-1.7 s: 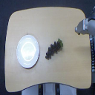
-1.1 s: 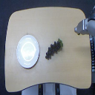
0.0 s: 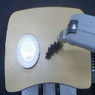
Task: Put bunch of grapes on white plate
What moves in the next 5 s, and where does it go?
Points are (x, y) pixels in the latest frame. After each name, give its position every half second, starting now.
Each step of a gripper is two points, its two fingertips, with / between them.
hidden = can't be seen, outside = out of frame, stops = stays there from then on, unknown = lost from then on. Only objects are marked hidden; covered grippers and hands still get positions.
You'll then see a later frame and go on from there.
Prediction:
bunch of dark grapes: (54, 49) (54, 48) (54, 48) (54, 48) (55, 47) (57, 47) (59, 48) (59, 48) (59, 48) stops
grey robot gripper: (61, 42)/(74, 43) (56, 44)/(68, 45) (51, 46)/(63, 46) (47, 46)/(59, 47) (49, 45)/(60, 46) (52, 47)/(64, 48) (55, 47)/(67, 49) (56, 47)/(66, 48) (56, 47)/(65, 48) (57, 48)/(63, 48) (57, 48)/(62, 48)

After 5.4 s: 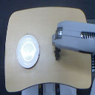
bunch of dark grapes: (58, 47) (52, 48) (46, 50) (39, 51) (30, 54) (23, 56) (23, 55) (25, 54) (27, 51) (27, 50) (27, 49)
grey robot gripper: (57, 46)/(61, 46) (50, 47)/(55, 47) (43, 48)/(48, 48) (36, 49)/(41, 49) (28, 52)/(33, 52) (21, 54)/(26, 54) (21, 52)/(26, 52) (23, 52)/(28, 52) (25, 49)/(29, 49) (25, 47)/(31, 47) (23, 46)/(33, 46)

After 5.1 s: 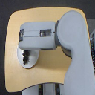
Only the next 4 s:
grey robot gripper: (23, 46)/(34, 46) (22, 43)/(33, 43) (20, 40)/(32, 40) (19, 33)/(31, 34) (21, 27)/(35, 28) (35, 25)/(48, 26) (52, 25)/(66, 26) (67, 26)/(82, 27) (76, 27)/(91, 28)

